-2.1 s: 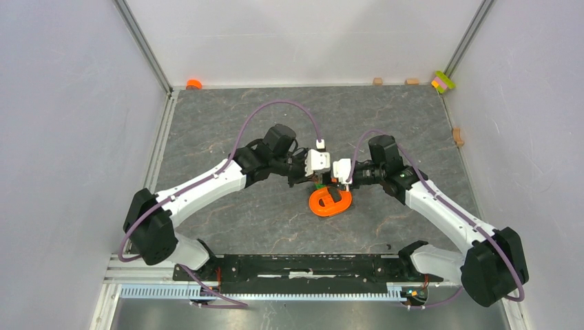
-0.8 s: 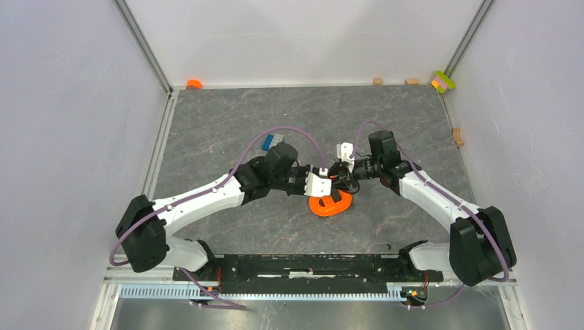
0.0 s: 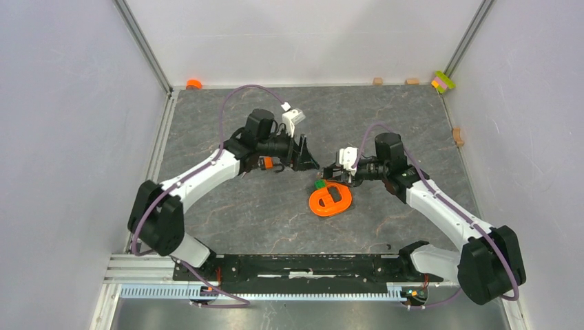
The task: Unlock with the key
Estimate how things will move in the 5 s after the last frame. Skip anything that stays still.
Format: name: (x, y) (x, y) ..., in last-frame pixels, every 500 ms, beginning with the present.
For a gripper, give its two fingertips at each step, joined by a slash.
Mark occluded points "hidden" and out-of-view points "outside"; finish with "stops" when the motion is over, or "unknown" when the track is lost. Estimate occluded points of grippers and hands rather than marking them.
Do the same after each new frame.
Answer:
small silver keys: (320, 173) (322, 174) (321, 174) (320, 174) (312, 172) (309, 170) (311, 171) (315, 173) stops
robot's left gripper: (309, 159)/(319, 166) (323, 172)/(331, 173) (329, 174)/(332, 174) (329, 172)/(331, 172) (317, 162)/(319, 163) (319, 163)/(320, 163) (323, 168)/(324, 169) (324, 169)/(325, 169) stops

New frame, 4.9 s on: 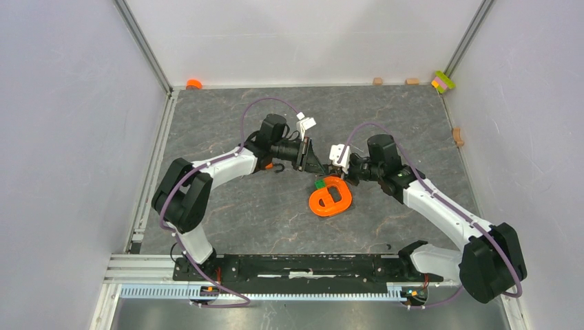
robot's left gripper: (325, 173)/(326, 173) (323, 172)/(325, 173) (323, 171)/(325, 172) (325, 182)/(326, 183) (324, 186)/(325, 186) (315, 171)/(324, 179) (308, 161)/(314, 185) (317, 162)/(322, 183) (323, 163)/(325, 172) (321, 178)/(320, 188) (316, 180)/(315, 190)
robot's right gripper: (332, 171)/(332, 171) (333, 168)/(333, 168) (333, 167)/(333, 167) (333, 173)/(333, 173) (332, 176)/(332, 176) (332, 170)/(332, 170) (328, 173)/(328, 173) (328, 172)/(328, 172) (327, 172)/(327, 172) (328, 179)/(328, 179) (331, 186)/(331, 186)

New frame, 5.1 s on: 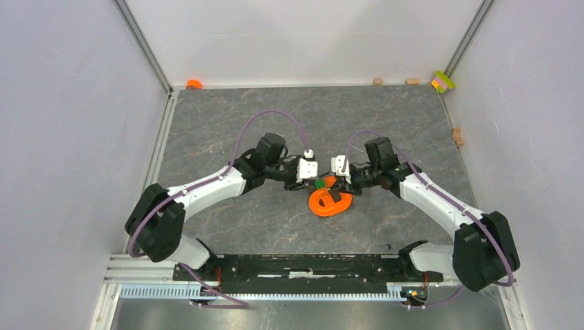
black cable lock: (329, 177) (328, 161) (329, 154) stops
robot's left gripper: (315, 177)/(315, 186) (301, 155)/(303, 164) (310, 151)/(312, 158) (311, 155)/(312, 163) (303, 156)/(305, 164) (302, 153)/(306, 166) (299, 142)/(308, 162) (273, 113)/(294, 127) (224, 108)/(251, 113) (226, 127)/(251, 134) (216, 130)/(243, 137)
robot's right gripper: (331, 189)/(331, 189) (341, 172)/(341, 172) (361, 172)/(361, 170) (369, 176)/(368, 166) (384, 182)/(384, 169) (371, 174)/(374, 159) (366, 170)/(372, 152) (368, 148)/(386, 129) (368, 146)/(391, 133) (370, 139)/(395, 127) (376, 145)/(401, 132)

